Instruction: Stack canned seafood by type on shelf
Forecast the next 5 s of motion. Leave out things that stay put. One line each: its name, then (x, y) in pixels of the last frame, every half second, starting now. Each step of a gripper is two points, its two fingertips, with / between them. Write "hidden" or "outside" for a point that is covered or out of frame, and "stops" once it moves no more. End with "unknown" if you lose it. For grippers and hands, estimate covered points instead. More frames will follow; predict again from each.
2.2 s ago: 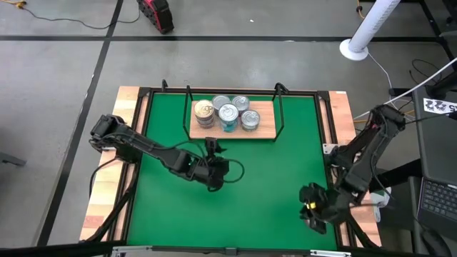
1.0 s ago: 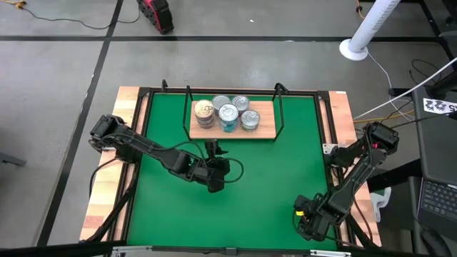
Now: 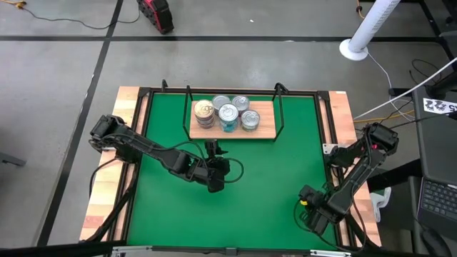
pink-labeled seafood can: (319, 197) (317, 196) (308, 192) (305, 191) (306, 191) (306, 191) (306, 191) (306, 190) (303, 189) (293, 190) (278, 190)
robot's left gripper: (228, 153)/(230, 166) (228, 153)/(230, 166) (238, 160)/(239, 173) (242, 168)/(241, 181) (244, 169)/(243, 182) (244, 169)/(243, 182) (244, 169)/(243, 182) (244, 169)/(243, 182) (244, 169)/(243, 182) (246, 171)/(245, 184) (251, 181)/(248, 193)
robot's right gripper: (312, 206)/(314, 203) (312, 206)/(312, 206) (301, 208)/(301, 208) (295, 206)/(295, 206) (302, 203)/(303, 199) (299, 201)/(303, 193) (301, 200)/(305, 194) (303, 197)/(305, 194) (304, 196)/(304, 196) (294, 200)/(294, 200) (277, 200)/(277, 200)

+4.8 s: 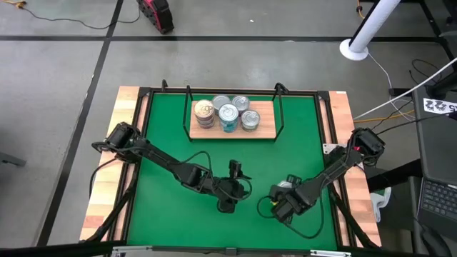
pink-labeled seafood can: (285, 191) (268, 189) (260, 188) (253, 186) (246, 184) (243, 185) (243, 188) (244, 190) (247, 189) (258, 173) (260, 130)
robot's left gripper: (251, 180)/(249, 193) (250, 186)/(246, 198) (246, 196)/(240, 207) (244, 197)/(238, 208) (239, 189)/(234, 200) (240, 185)/(236, 196) (243, 188)/(239, 199) (242, 189)/(239, 196) (243, 192)/(241, 198) (255, 177)/(254, 182) (258, 132)/(257, 136)
robot's right gripper: (284, 200)/(284, 200) (267, 200)/(267, 200) (257, 201)/(257, 201) (248, 198)/(248, 198) (245, 191)/(245, 191) (243, 192)/(243, 192) (243, 192)/(243, 192) (244, 194)/(244, 194) (248, 198)/(249, 194) (265, 175)/(265, 170) (274, 159)/(276, 153)

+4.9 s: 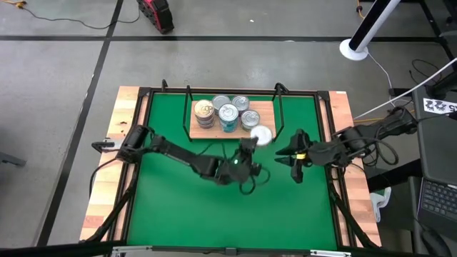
pink-labeled seafood can: (261, 136) (258, 106) (259, 100) (260, 95) (255, 95) (252, 100) (250, 101) (248, 103) (246, 104) stops
robot's left gripper: (258, 141)/(257, 145) (255, 109)/(256, 113) (255, 103)/(256, 108) (257, 96)/(257, 101) (255, 97)/(256, 101) (251, 101)/(252, 106) (249, 100)/(250, 105) (246, 103)/(246, 109) stops
robot's right gripper: (274, 161)/(275, 155) (274, 157)/(276, 151) (274, 157)/(275, 151) (274, 157)/(275, 151) (274, 156)/(275, 150) (274, 155)/(275, 150) (274, 155)/(275, 150) (274, 155)/(275, 150) (274, 156)/(275, 150) (274, 155)/(275, 149) (275, 122)/(278, 117)

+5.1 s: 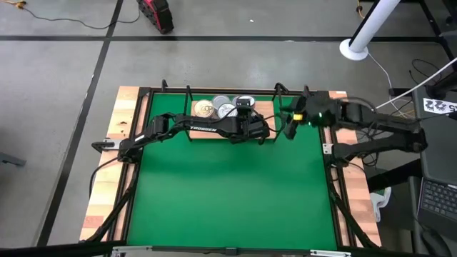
robot's right gripper: (276, 116)/(278, 111) (271, 96)/(273, 92) (261, 105)/(262, 101) (257, 105)/(258, 101) (255, 109)/(256, 106) (254, 109)/(255, 105) (254, 109)/(255, 105) (254, 109)/(254, 105) (254, 109)/(254, 105) (253, 108)/(254, 104) (253, 105)/(254, 101)

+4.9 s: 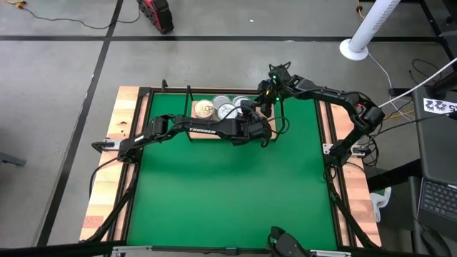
robot's left gripper: (252, 104)/(252, 114) (249, 97)/(249, 107) (247, 94)/(248, 104) (252, 98)/(252, 108) (260, 96)/(261, 106) (244, 93)/(245, 99) (201, 109)/(202, 109) (190, 131)/(190, 131) (197, 141)/(197, 141) (185, 138)/(185, 138) (183, 143)/(183, 144)
robot's right gripper: (253, 105)/(254, 101) (252, 103)/(253, 99) (253, 102)/(254, 98) (253, 103)/(254, 99) (256, 97)/(257, 93) (264, 93)/(266, 89) (290, 105)/(291, 99) (295, 123)/(294, 117) (277, 136)/(277, 130) (280, 136)/(280, 131) (279, 142)/(279, 137)

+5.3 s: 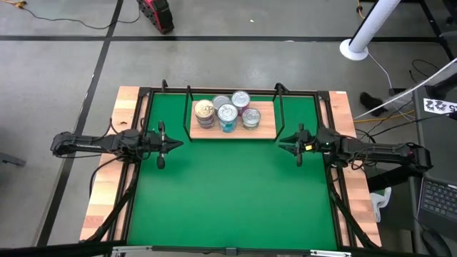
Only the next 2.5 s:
robot's right gripper: (279, 147)/(279, 142) (282, 142)/(283, 136) (285, 141)/(286, 135) stops

